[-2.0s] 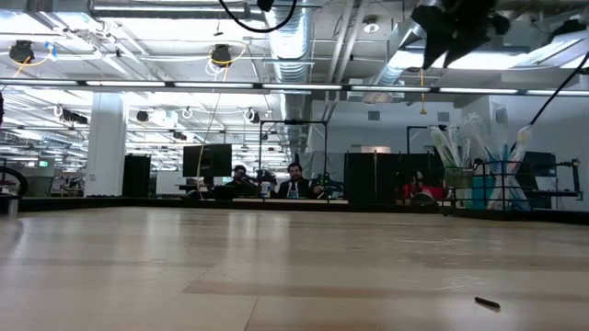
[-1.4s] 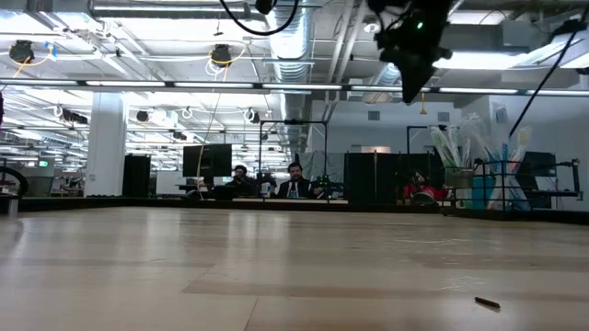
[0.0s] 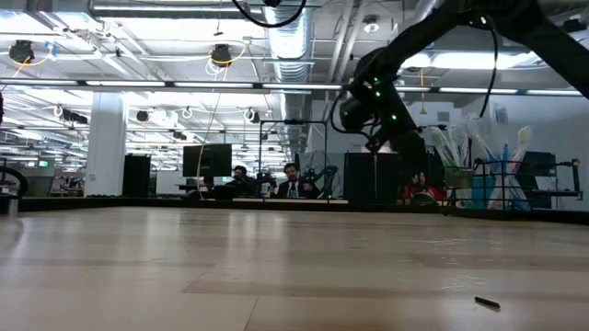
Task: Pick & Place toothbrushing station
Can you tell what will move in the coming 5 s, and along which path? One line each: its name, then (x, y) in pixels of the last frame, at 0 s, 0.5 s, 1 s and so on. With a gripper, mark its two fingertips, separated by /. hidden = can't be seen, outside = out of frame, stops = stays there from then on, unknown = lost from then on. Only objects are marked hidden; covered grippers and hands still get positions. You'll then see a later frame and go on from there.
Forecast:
black wire caddy with cups and toothbrushes: (486, 178) (486, 178) (490, 177) (488, 178) (488, 178) (489, 178) (490, 178) (496, 178) stops
robot's right gripper: (424, 172)/(424, 172) (435, 181)/(435, 181) (446, 186)/(446, 186) (440, 190)/(440, 190) (441, 201)/(441, 201) (446, 198)/(446, 198) (445, 199)/(445, 199) (453, 196)/(453, 196) (448, 196)/(448, 196) (410, 171)/(410, 171) (388, 104)/(388, 104)

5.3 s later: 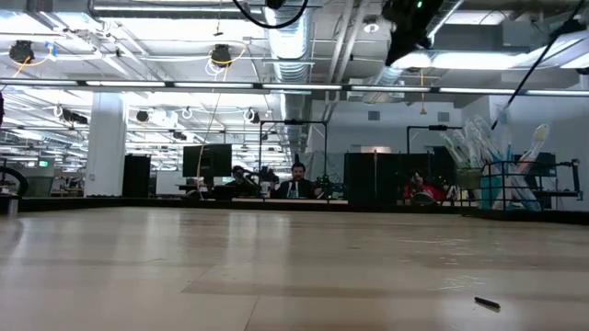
robot's right gripper: (387, 70)/(387, 70) outside outside outside outside (476, 20)/(476, 20) (478, 44)/(478, 44) (467, 75)/(467, 75) (464, 80)/(464, 80) stops

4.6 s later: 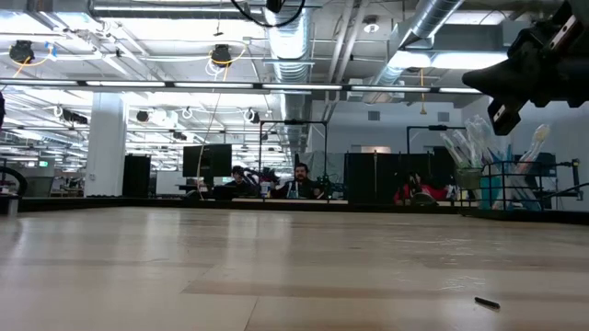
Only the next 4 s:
robot's left gripper: outside outside (204, 18)/(204, 18) (182, 52)/(182, 52) (173, 56)/(173, 56) (157, 69)/(157, 69) (157, 77)/(157, 77) (158, 79)/(158, 79) (159, 83)/(159, 83)

